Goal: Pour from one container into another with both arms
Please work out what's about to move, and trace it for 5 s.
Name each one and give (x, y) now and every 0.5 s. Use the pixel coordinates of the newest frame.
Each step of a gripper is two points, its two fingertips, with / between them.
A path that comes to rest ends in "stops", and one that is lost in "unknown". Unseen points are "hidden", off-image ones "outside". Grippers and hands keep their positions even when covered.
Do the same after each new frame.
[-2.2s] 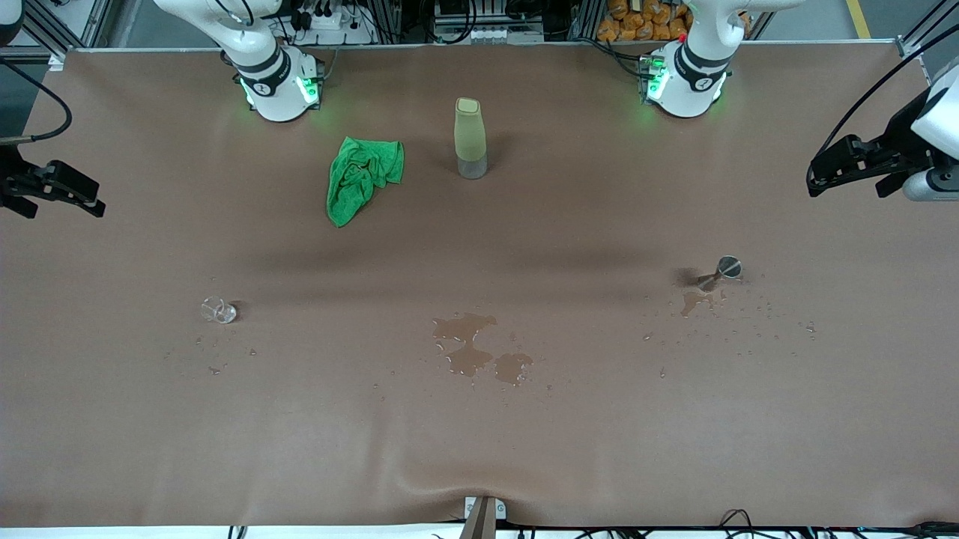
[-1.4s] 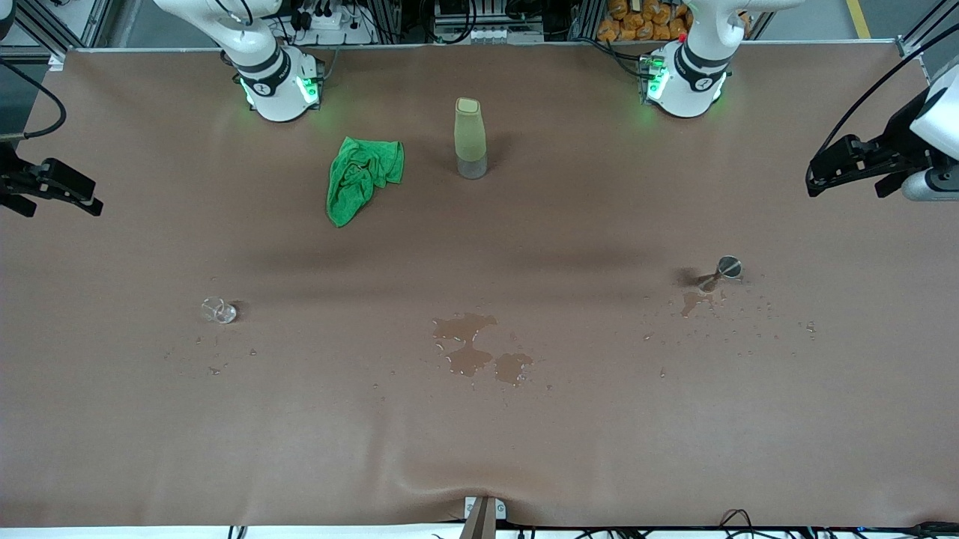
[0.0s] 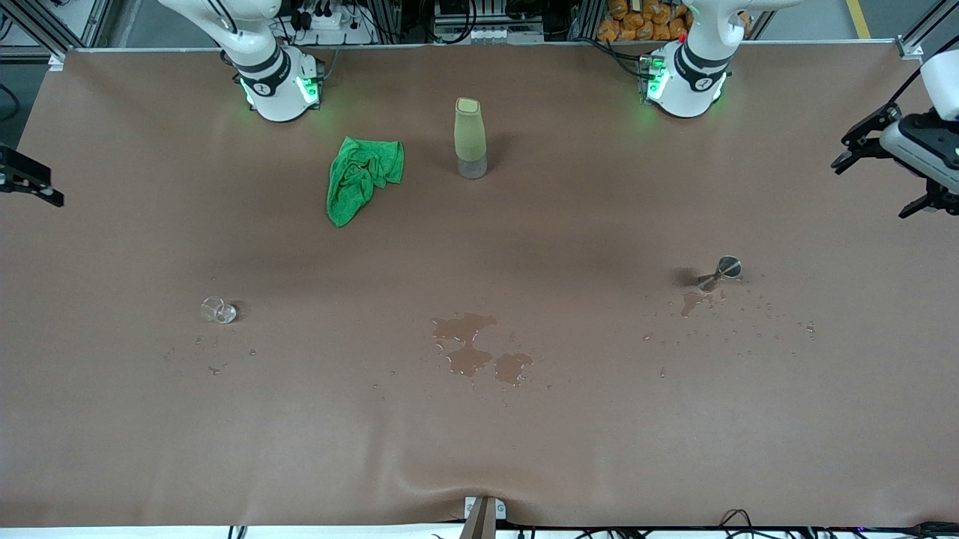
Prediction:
robot's left gripper: (840, 173)/(899, 211) (868, 171)/(912, 223) (891, 179)/(932, 231) (892, 198)/(925, 250) (866, 223)/(887, 273) (850, 248)/(866, 294) (810, 272)/(826, 315) (777, 286)/(792, 326) (755, 277)/(768, 317) (739, 261)/(750, 299) (734, 254)/(743, 292)
robot's right gripper: (2, 219)/(64, 202) outside/(37, 204) (51, 268)/(74, 225) (112, 283)/(127, 240) (172, 295)/(182, 256) (187, 304)/(199, 267) (186, 317)/(204, 281) (188, 319)/(207, 284) (196, 322)/(215, 287) (201, 325)/(220, 290) (208, 329)/(227, 293)

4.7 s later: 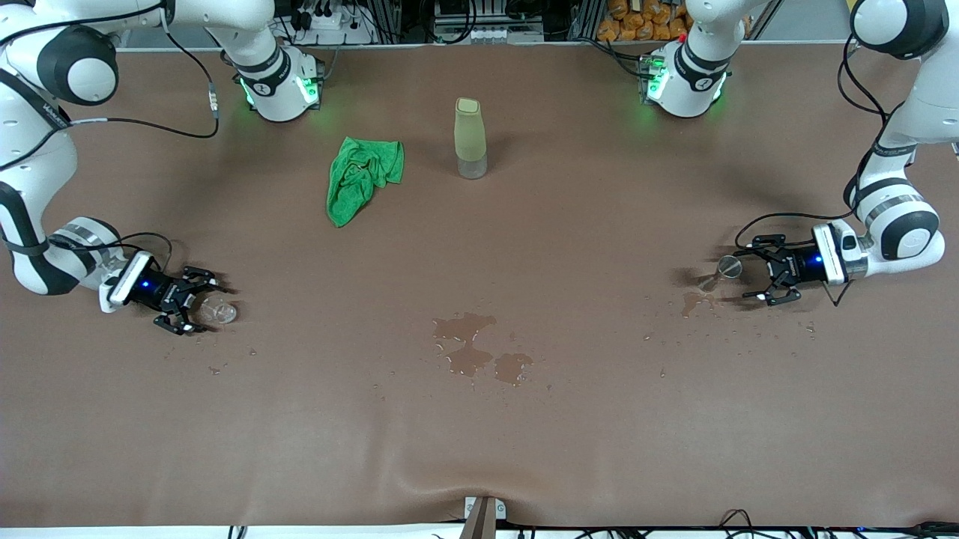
small clear glass: (220, 310) (220, 310) (220, 310) (220, 311) (220, 311) (227, 313) (256, 317) (306, 319) (349, 316) (376, 312) (398, 304)
robot's left gripper: (735, 257)/(744, 295) (730, 252)/(739, 290) (716, 252)/(724, 290) (711, 254)/(718, 292) (708, 263)/(712, 285) (707, 269)/(711, 285) (707, 267)/(712, 286) (706, 271)/(709, 283) (709, 277)/(710, 280) (707, 284)/(708, 288) (708, 286)/(709, 290)
robot's right gripper: (205, 327)/(224, 292) (212, 330)/(231, 295) (219, 334)/(237, 298) (224, 333)/(240, 301) (236, 323)/(241, 313) (245, 321)/(247, 315) (276, 323)/(277, 316) (328, 322)/(328, 314) (379, 314)/(378, 307) (404, 310)/(403, 302) (429, 313)/(428, 305)

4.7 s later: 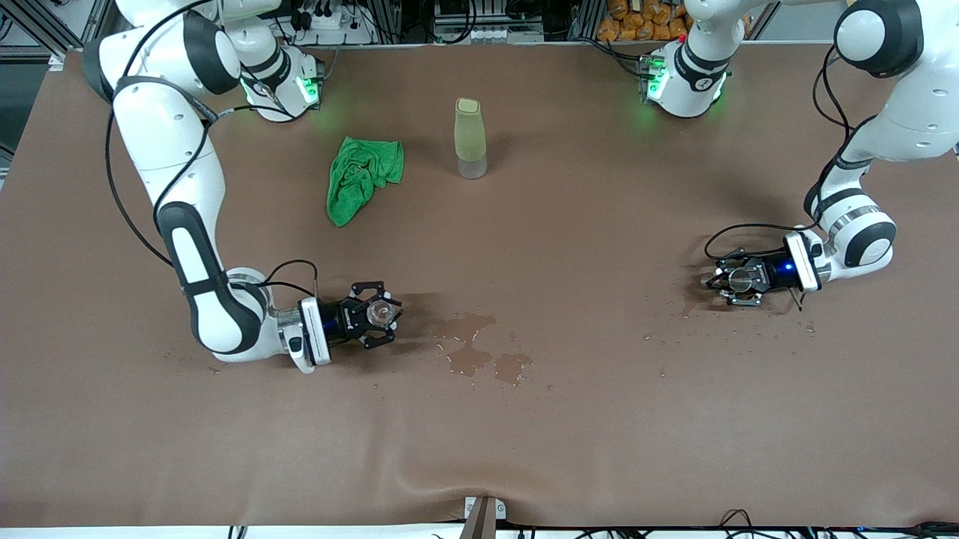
small clear glass: (382, 311) (405, 301) (426, 289) (434, 273) (433, 261) (430, 254) (437, 250) (456, 242) (465, 243) (468, 250) (471, 256)
metal jigger: (731, 283) (734, 285) (735, 287) (707, 296) (672, 305) (629, 312) (593, 313) (553, 314) (524, 313) (503, 310) (485, 308)
robot's left gripper: (707, 284)/(708, 288) (710, 288)/(711, 292) (712, 290)/(713, 294) (677, 299)/(678, 304) (644, 311)/(645, 315) (603, 318)/(605, 322) (562, 321)/(564, 325) (526, 321)/(528, 326) (487, 322)/(489, 327) (467, 317)/(469, 321) (461, 316)/(462, 321)
robot's right gripper: (410, 310)/(409, 302) (438, 309)/(437, 301) (458, 288)/(457, 279) (467, 273)/(467, 264) (464, 260)/(464, 251) (462, 253)/(461, 244) (463, 252)/(462, 243) (487, 244)/(487, 236) (504, 241)/(505, 233) (506, 251)/(507, 243) (507, 259)/(508, 251)

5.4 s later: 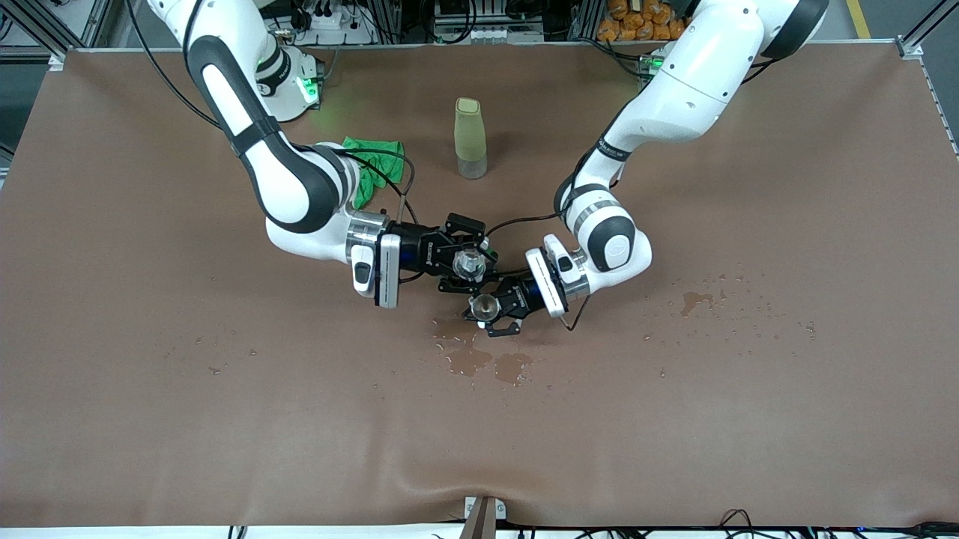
small clear glass: (472, 264) (478, 276) (481, 276) (483, 277) (484, 278) (484, 279) (484, 281) stops
robot's right gripper: (506, 267)/(508, 259) (514, 279)/(516, 271) (521, 277)/(523, 269) (521, 278)/(523, 271) (522, 279)/(524, 272) (522, 281)/(524, 274) (522, 282)/(524, 276) stops

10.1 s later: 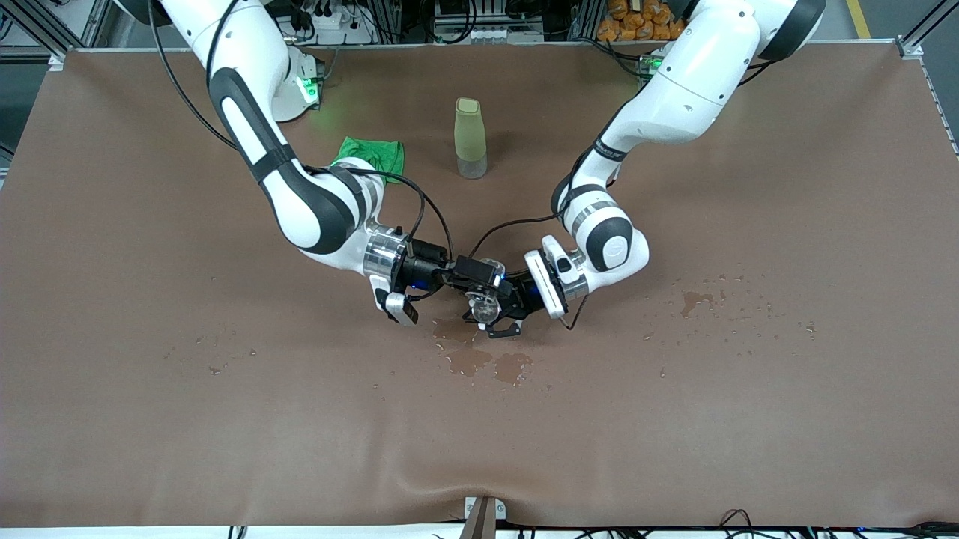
small clear glass: (484, 293) (485, 292) (482, 296) (470, 304) (376, 343) (270, 363) (222, 357) (199, 350) (210, 334) stops
metal jigger: (485, 310) (485, 310) (485, 310) (486, 310) (501, 317) (549, 325) (608, 321) (653, 311) (695, 295) (712, 285) (707, 282)
robot's left gripper: (461, 319)/(463, 324) (461, 319)/(463, 324) (461, 319)/(462, 324) (461, 319)/(462, 324) (475, 330)/(477, 334) (526, 334)/(527, 339) (587, 326)/(589, 330) (632, 314)/(632, 318) (676, 295)/(677, 299) (689, 283)/(690, 287) (684, 280)/(685, 284)
robot's right gripper: (521, 295)/(522, 292) (523, 294)/(524, 292) (524, 293)/(524, 292) (507, 308)/(507, 307) (396, 371)/(400, 369) (269, 379)/(273, 376) (236, 366)/(240, 360) (221, 363)/(225, 356) (236, 345)/(239, 339) (238, 349)/(241, 343) (224, 358)/(238, 330)

